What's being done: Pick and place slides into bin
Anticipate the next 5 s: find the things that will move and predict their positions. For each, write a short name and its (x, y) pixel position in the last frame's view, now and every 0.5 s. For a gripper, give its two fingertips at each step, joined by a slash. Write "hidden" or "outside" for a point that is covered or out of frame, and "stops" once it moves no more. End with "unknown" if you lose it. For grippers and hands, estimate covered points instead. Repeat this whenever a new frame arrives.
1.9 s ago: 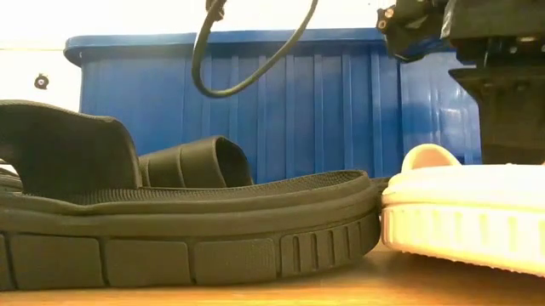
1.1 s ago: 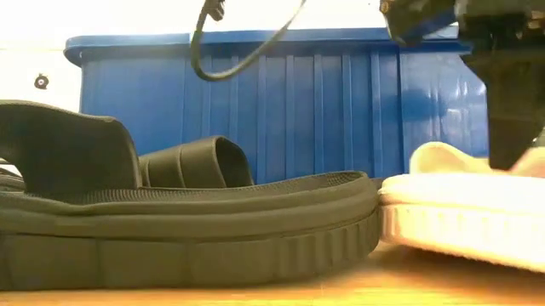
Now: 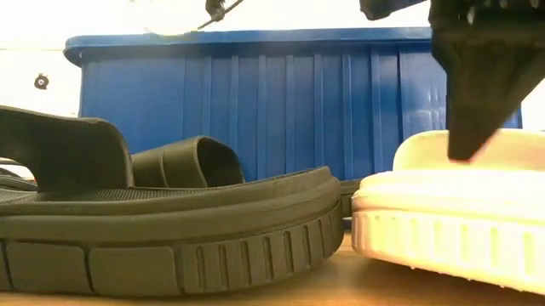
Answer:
pale pink slide: (468, 211) (474, 152) (480, 93) (438, 60) (383, 33) (329, 7) hidden hidden hidden hidden hidden
black slide with grooved strap: (228, 190) (227, 186) (227, 181) (221, 183) (213, 187) (206, 190) stops
left gripper: (215, 20)/(221, 17) (215, 21)/(221, 17) (215, 21)/(221, 18) (215, 21)/(221, 18) (214, 22)/(220, 18) (214, 22)/(220, 19) (206, 22)/(211, 19) (197, 23)/(203, 20) (189, 23)/(195, 20) stops
right gripper: (458, 161)/(479, 157) outside outside outside outside outside outside outside (311, 119)/(328, 115) (313, 120)/(330, 116) (315, 121)/(333, 117)

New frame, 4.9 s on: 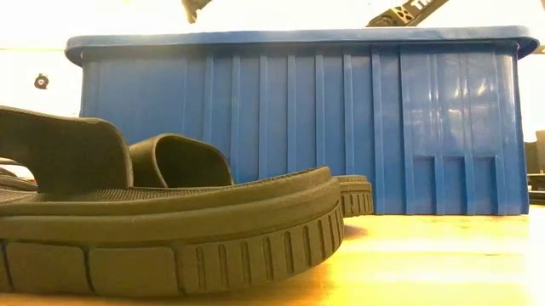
right gripper: (315, 121)/(332, 116) (316, 122)/(335, 118) (317, 123)/(338, 119) (313, 123)/(343, 119) (301, 114)/(339, 110) (295, 101)/(333, 96) (300, 81)/(337, 77) (307, 64)/(342, 61) outside outside outside

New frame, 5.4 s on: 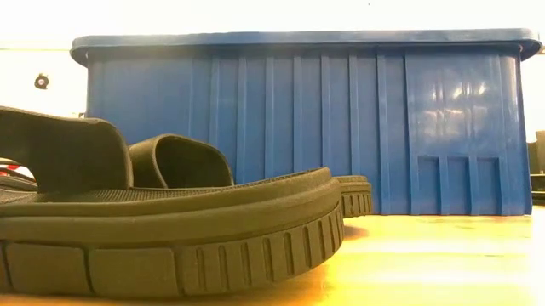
black slide with cutout strap: (136, 214) (136, 214) (136, 214) (136, 214) (136, 214) (136, 216) (129, 214) (127, 220) (125, 229) (123, 228) (120, 222)
left gripper: outside outside outside outside (7, 136)/(99, 128) (4, 151)/(85, 157) (0, 154)/(68, 165) (6, 155)/(78, 156) (13, 155)/(93, 145) (18, 157)/(97, 143) (13, 172)/(80, 166)

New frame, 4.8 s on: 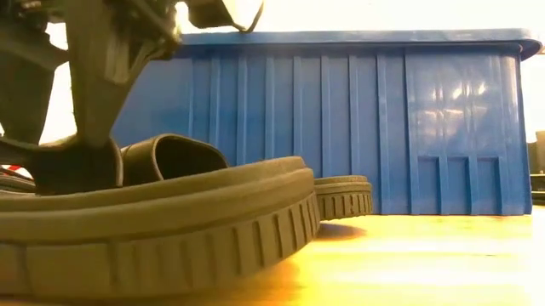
black slide with cutout strap: (121, 223) (121, 227) (122, 224) (122, 220) (122, 220) (118, 208) (112, 206) (112, 211) (113, 209) (112, 211) (110, 214)
left gripper: (19, 160)/(94, 148) (8, 185)/(71, 185) (55, 132)/(111, 128) (73, 102)/(126, 96) (46, 123)/(100, 120) (25, 142)/(73, 144) (15, 157)/(59, 163) (12, 167)/(53, 173) (8, 180)/(46, 185) (5, 156)/(34, 158) (3, 123)/(20, 122)

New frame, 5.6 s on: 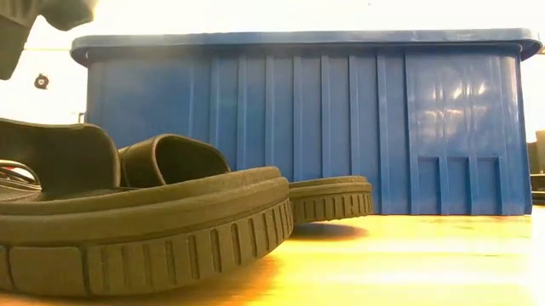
black slide with cutout strap: (107, 217) (107, 217) (107, 217) (111, 217) (129, 216) (147, 215) (165, 211) (179, 197) (194, 183) hidden hidden
left gripper: (0, 83)/(4, 79) (0, 108)/(4, 104) (0, 133)/(4, 129) (5, 155)/(11, 147) (28, 162)/(45, 137) (51, 170)/(79, 127) (72, 170)/(107, 113) (80, 139)/(112, 83) (89, 108)/(117, 53) outside outside

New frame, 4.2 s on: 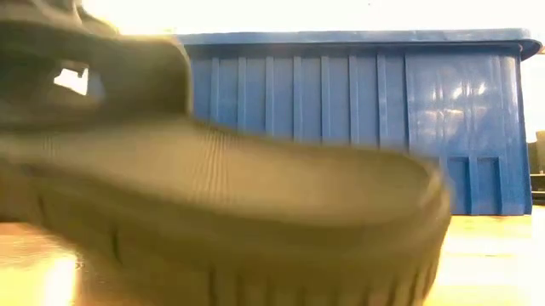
left gripper: (92, 95)/(119, 41) outside outside (200, 9)/(205, 6) (204, 9)/(209, 6) (205, 11)/(211, 9) (205, 11)/(211, 9) (207, 12)/(212, 9) (207, 11)/(213, 9) (207, 8)/(215, 5) (208, 6)/(216, 4)

